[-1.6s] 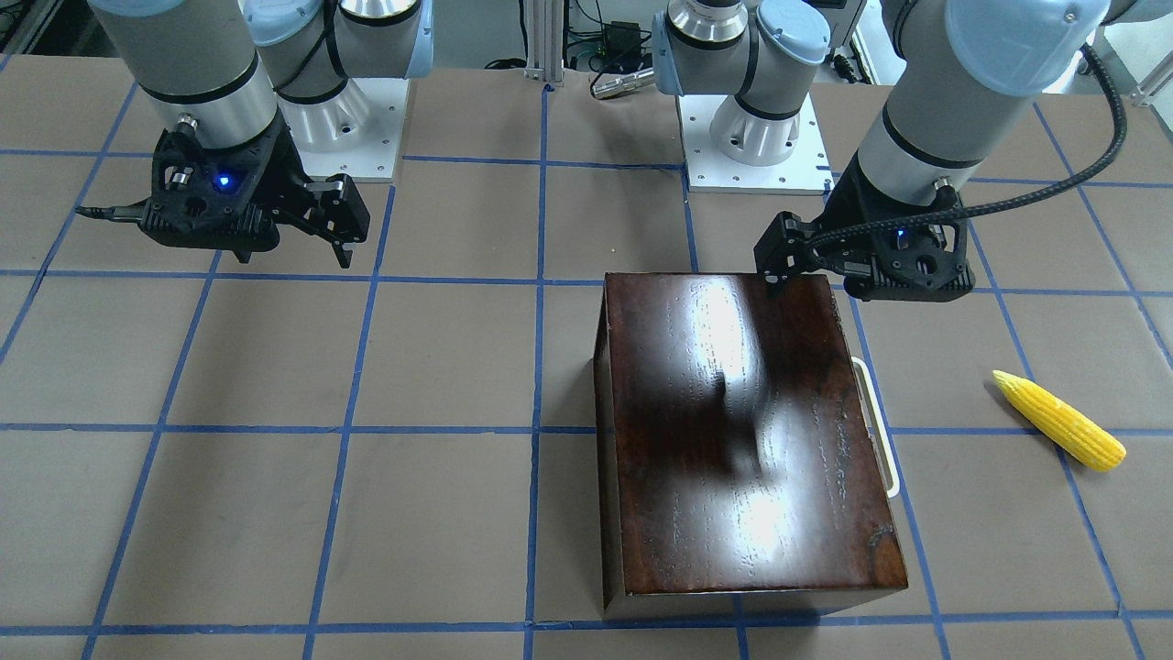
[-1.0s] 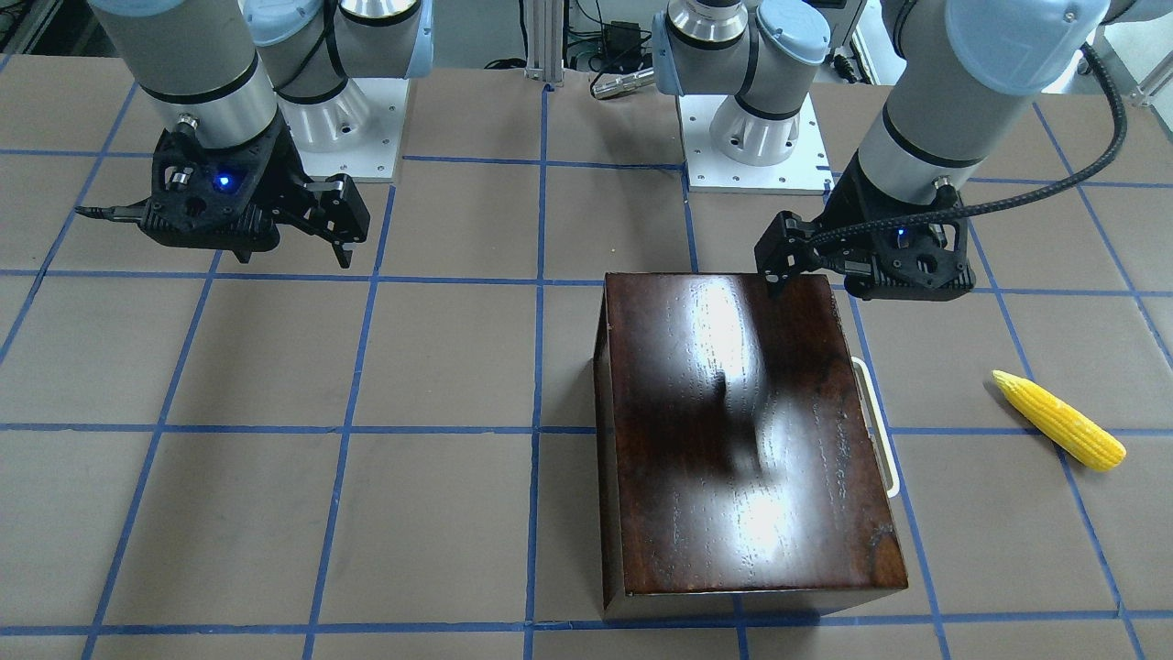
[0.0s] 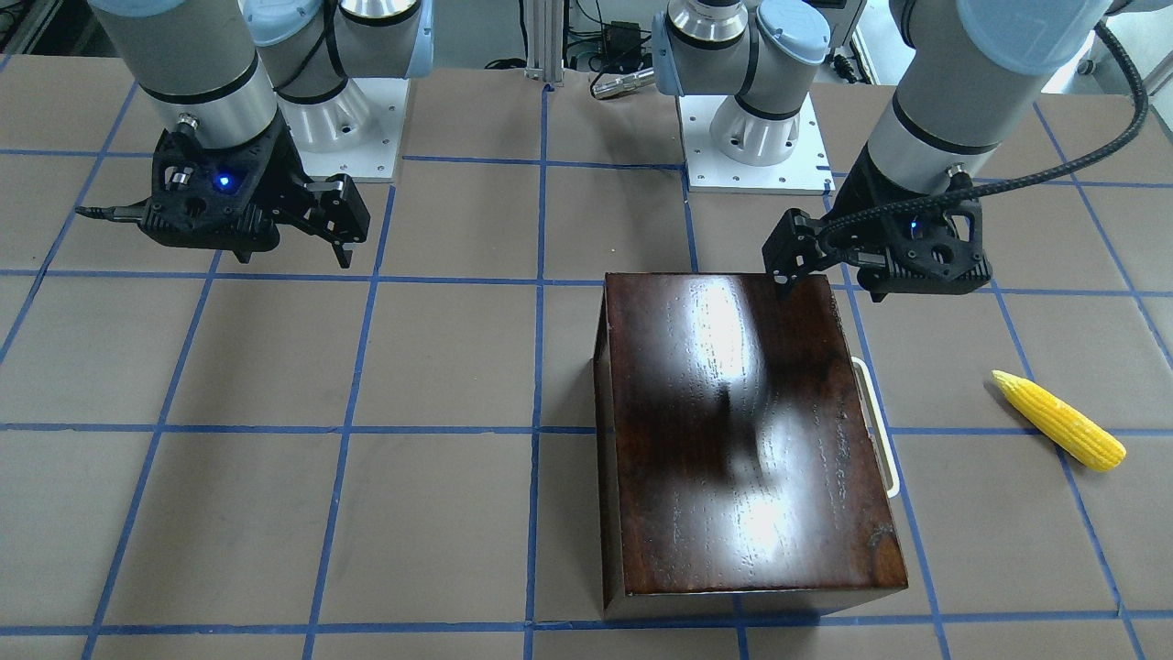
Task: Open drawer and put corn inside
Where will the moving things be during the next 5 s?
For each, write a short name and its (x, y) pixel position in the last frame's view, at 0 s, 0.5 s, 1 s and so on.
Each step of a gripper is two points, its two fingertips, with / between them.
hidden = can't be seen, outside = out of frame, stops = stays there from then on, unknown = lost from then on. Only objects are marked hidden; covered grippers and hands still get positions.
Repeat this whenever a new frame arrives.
robot's left gripper: (866, 299)/(779, 298) (859, 299)/(773, 297) (862, 294)/(775, 292) (909, 302)/(824, 303) (989, 327)/(914, 323) (987, 361)/(919, 348) (967, 401)/(903, 385) (952, 418)/(892, 401) (936, 436)/(880, 418) (925, 444)/(872, 426) (919, 447)/(866, 430)

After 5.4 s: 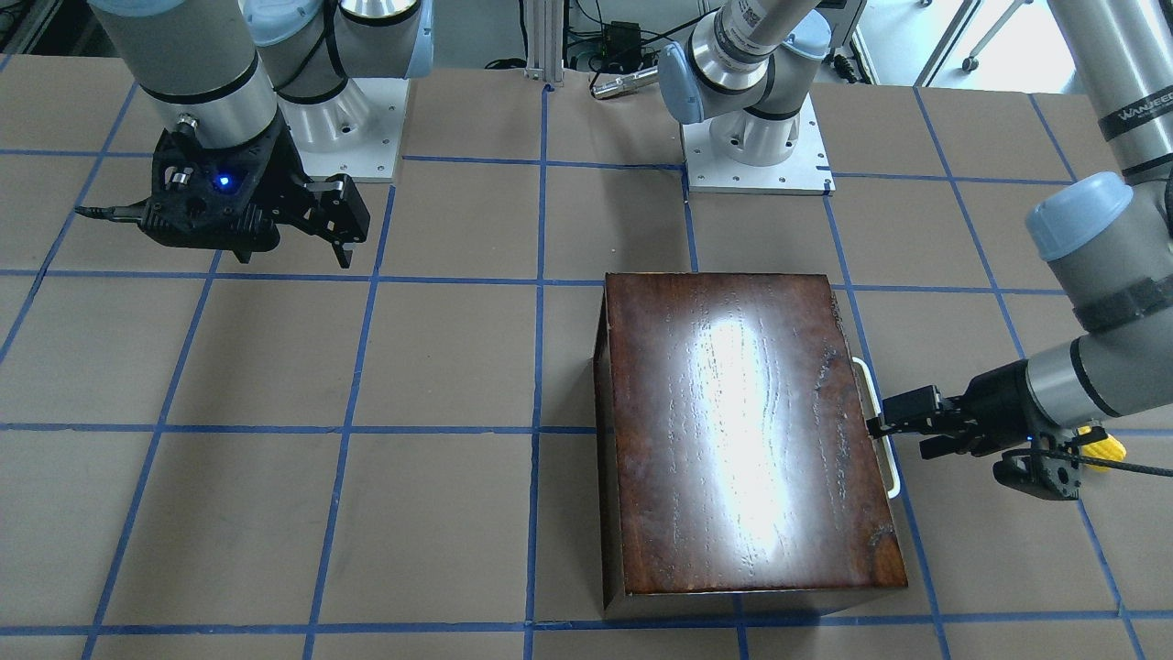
wooden drawer with white handle: (871, 431) (874, 431) (885, 434) (896, 436) (905, 437) (914, 438) (923, 439) (932, 440) stops
robot's left gripper: (917, 450)/(865, 433) (922, 455)/(869, 437) (932, 454)/(877, 437) (957, 452)/(903, 435) (968, 454)/(912, 434) (994, 458)/(936, 437) (1007, 462)/(948, 441) (1025, 460)/(965, 441) (1041, 455)/(982, 438) (1064, 442)/(1001, 427) (1119, 410)/(1059, 409)

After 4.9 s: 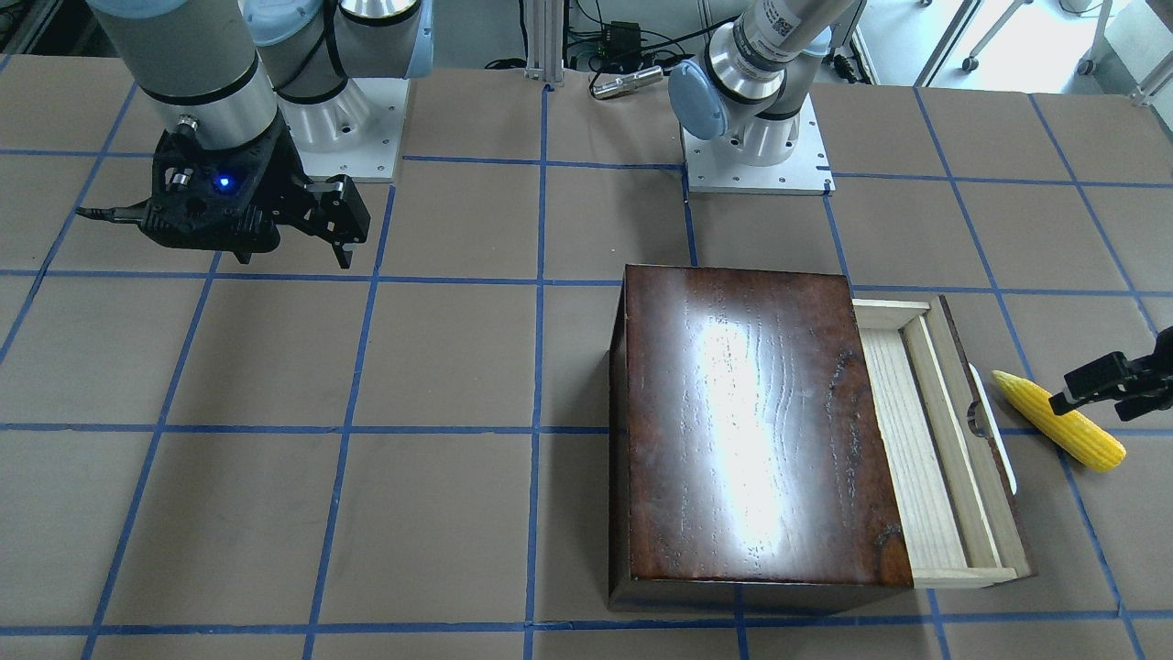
yellow corn cob: (1061, 422) (1061, 422) (1061, 422) (1061, 422) (1062, 420) (1062, 419) (1065, 417) (1096, 407) (1126, 397) (1125, 391) (1096, 389)
robot's left gripper: (1117, 413)/(1056, 409) (1115, 397)/(1068, 413) (1118, 383)/(1080, 409) (1109, 382)/(1076, 416) (1090, 389)/(1060, 425) (1082, 398)/(1052, 433) (1072, 410)/(1054, 431) (1080, 418)/(1072, 426) (1132, 410)/(1121, 418) (1160, 398)/(1144, 402) (1112, 392)/(1092, 393)

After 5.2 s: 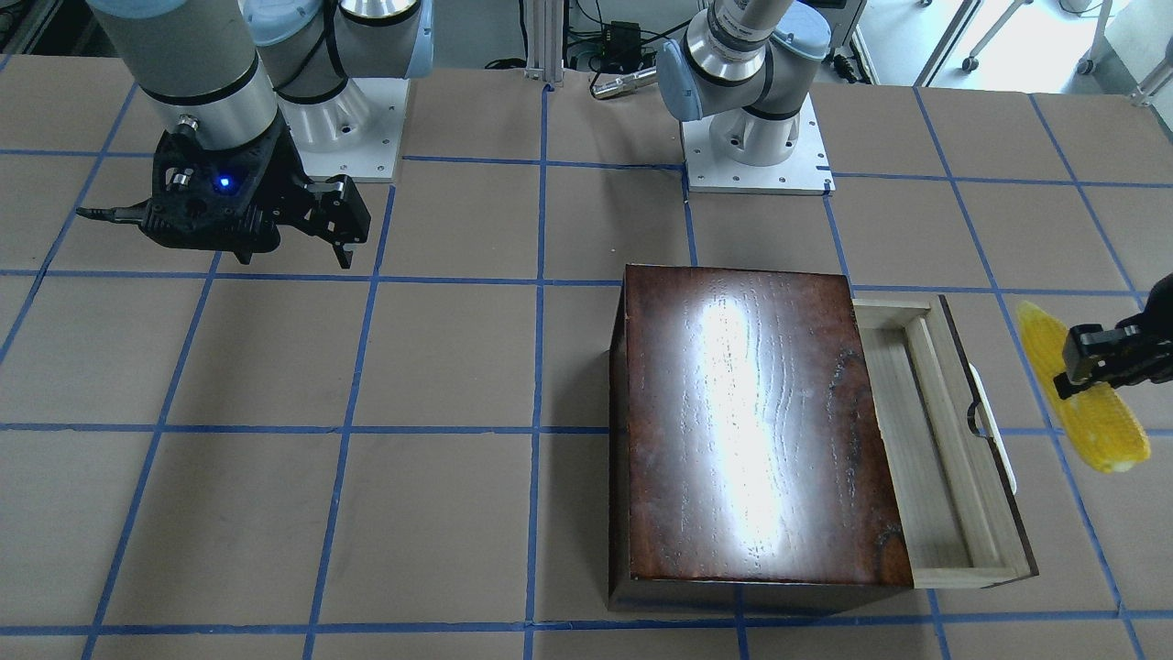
yellow corn cob: (1083, 389) (1030, 400) (978, 409) (935, 417) (928, 421) stops
robot's left gripper: (1075, 393)/(1054, 393) (1002, 407)/(982, 403) (963, 414)/(944, 411) (934, 423)/(917, 420) (919, 432)/(900, 428) (939, 435)/(882, 426) (961, 420)/(885, 406) (950, 387)/(863, 370) (870, 340)/(777, 324) (833, 295)/(745, 280) (830, 288)/(743, 276)

